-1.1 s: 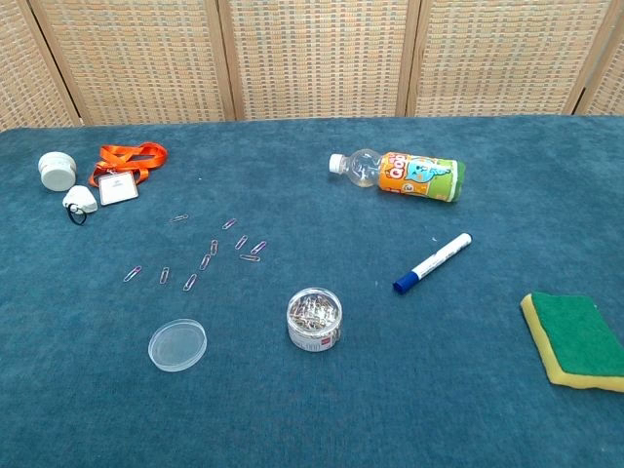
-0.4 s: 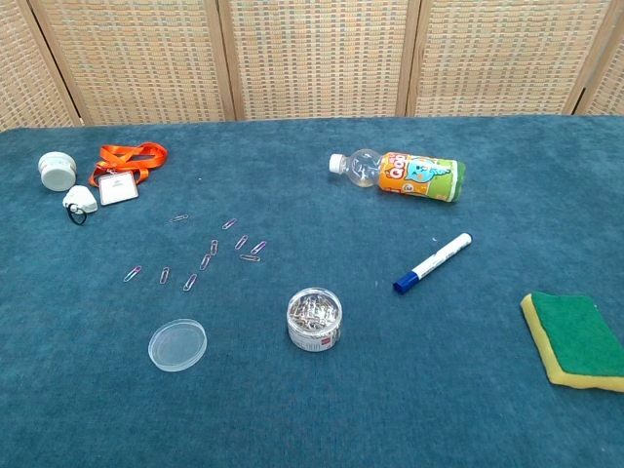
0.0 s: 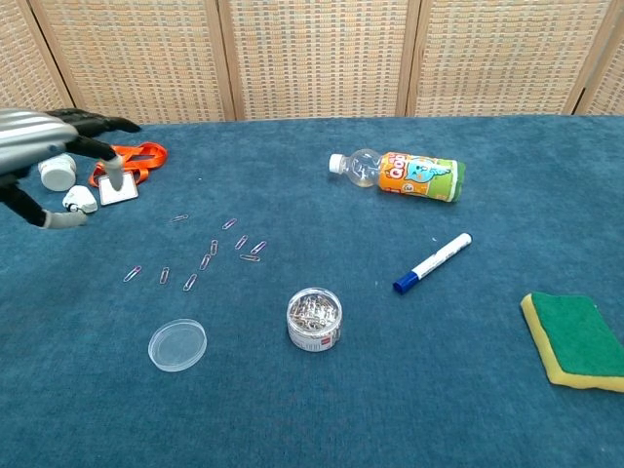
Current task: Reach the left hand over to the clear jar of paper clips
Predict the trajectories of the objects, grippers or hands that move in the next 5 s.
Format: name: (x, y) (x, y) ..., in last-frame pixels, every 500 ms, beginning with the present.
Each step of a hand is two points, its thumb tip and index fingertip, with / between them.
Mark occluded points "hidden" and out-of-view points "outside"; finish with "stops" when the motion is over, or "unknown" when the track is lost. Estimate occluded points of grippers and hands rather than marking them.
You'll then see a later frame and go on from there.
small metal paper clip: (164, 276) (164, 276) (164, 276) (163, 277) (158, 273) (163, 240) (249, 255) (302, 287) (309, 305) (311, 311) (311, 311)
silver and black robot hand: (85, 218)/(118, 188) (131, 257)/(155, 246) (147, 272)/(170, 264) (156, 279)/(173, 272) (156, 273)/(158, 269) (162, 240)/(162, 236) (247, 254)/(247, 250) (300, 285)/(300, 280) (299, 302)/(352, 256) (168, 237)/(238, 162) (0, 141)/(44, 66)

